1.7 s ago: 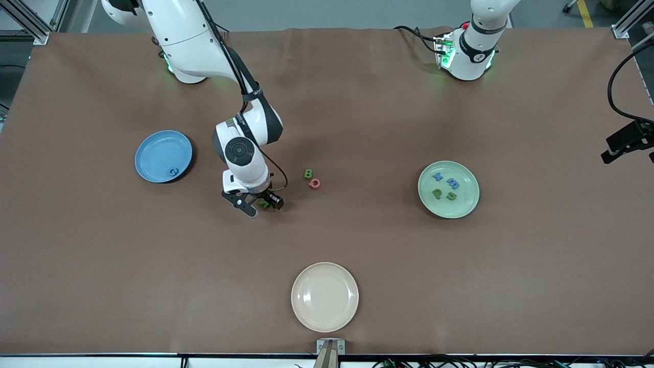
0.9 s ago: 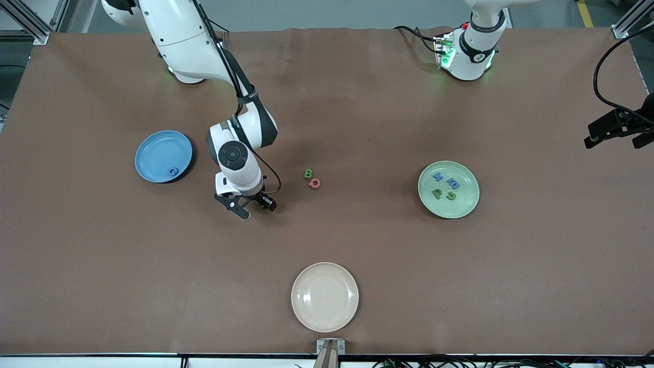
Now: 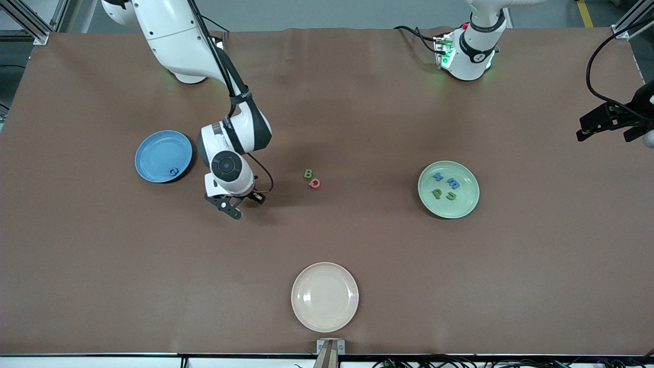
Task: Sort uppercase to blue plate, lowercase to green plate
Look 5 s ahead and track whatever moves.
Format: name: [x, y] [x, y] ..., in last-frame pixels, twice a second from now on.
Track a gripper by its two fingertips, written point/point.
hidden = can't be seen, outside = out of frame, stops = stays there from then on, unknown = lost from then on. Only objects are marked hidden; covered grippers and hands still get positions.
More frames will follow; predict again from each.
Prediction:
robot's left gripper: [579, 139]/[622, 139] [581, 139]/[624, 138] [582, 141]/[626, 141] [587, 145]/[631, 145] [587, 145]/[632, 145] stops
robot's right gripper: [242, 190]/[252, 196] [195, 180]/[207, 183] [163, 157]/[176, 161] [145, 144]/[167, 151] [174, 152]/[200, 167] [246, 164]/[268, 178] [280, 174]/[302, 182] [294, 170]/[315, 177] [300, 166]/[321, 172] stops

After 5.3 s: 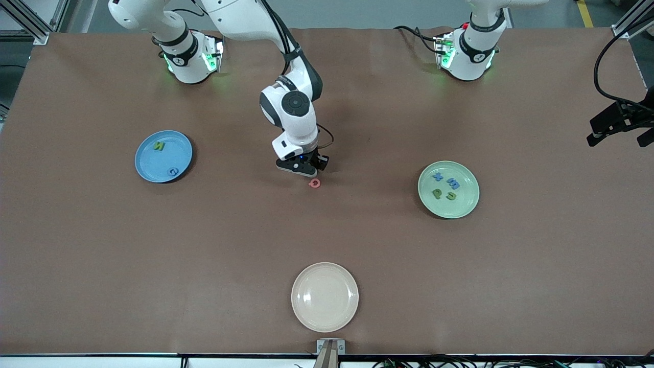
robot's right gripper: [303, 168]/[317, 171] [304, 171]/[311, 173] [268, 172]/[275, 173] [185, 156]/[193, 156] [141, 140]/[153, 142] [177, 148]/[204, 158] [257, 158]/[275, 177] [293, 168]/[296, 193] [298, 172]/[300, 200] [305, 172]/[308, 196] [307, 172]/[309, 196]

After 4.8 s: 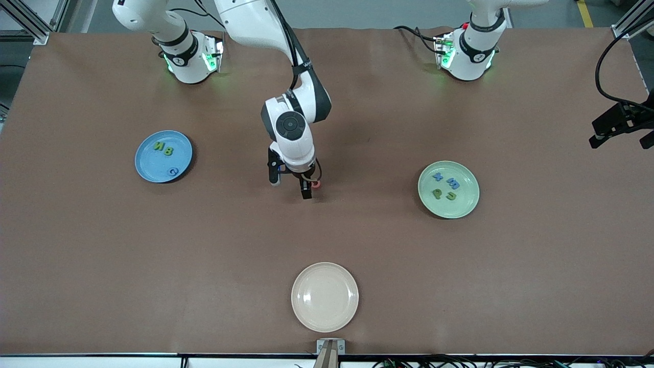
red letter Q: [315, 183] [315, 183] hidden hidden hidden hidden hidden hidden hidden hidden [156, 154]
robot's right gripper: [306, 170]/[308, 194] [311, 173]/[312, 196] [319, 169]/[320, 191] [317, 170]/[319, 191] [316, 174]/[318, 190] [311, 176]/[313, 185] [267, 167]/[271, 176] [212, 158]/[219, 166] [161, 144]/[169, 152] [136, 141]/[155, 156] [137, 146]/[161, 165]

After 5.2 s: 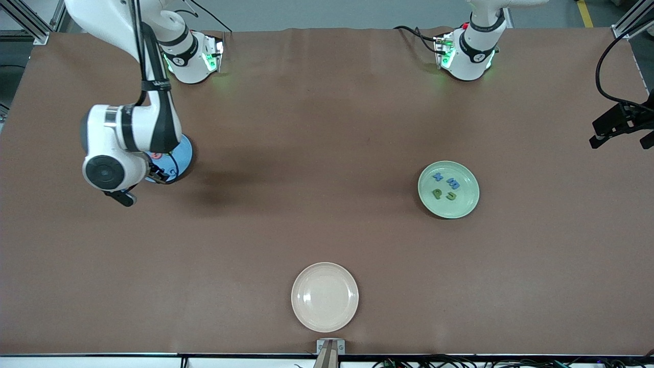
robot's right gripper: [135, 152]/[160, 170] [96, 167]/[128, 179] [90, 165]/[126, 175] [88, 167]/[125, 173] [69, 164]/[107, 169] [66, 166]/[104, 169] [49, 165]/[88, 166] [48, 146]/[88, 147] [49, 143]/[88, 144] [36, 143]/[77, 145] [20, 137]/[64, 140]

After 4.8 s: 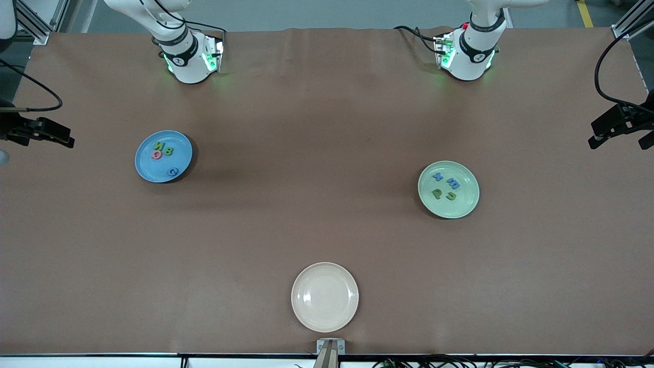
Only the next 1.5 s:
robot's right gripper: [31, 142]/[72, 144] [10, 130]/[55, 132] [18, 122]/[62, 123] [17, 118]/[61, 120]

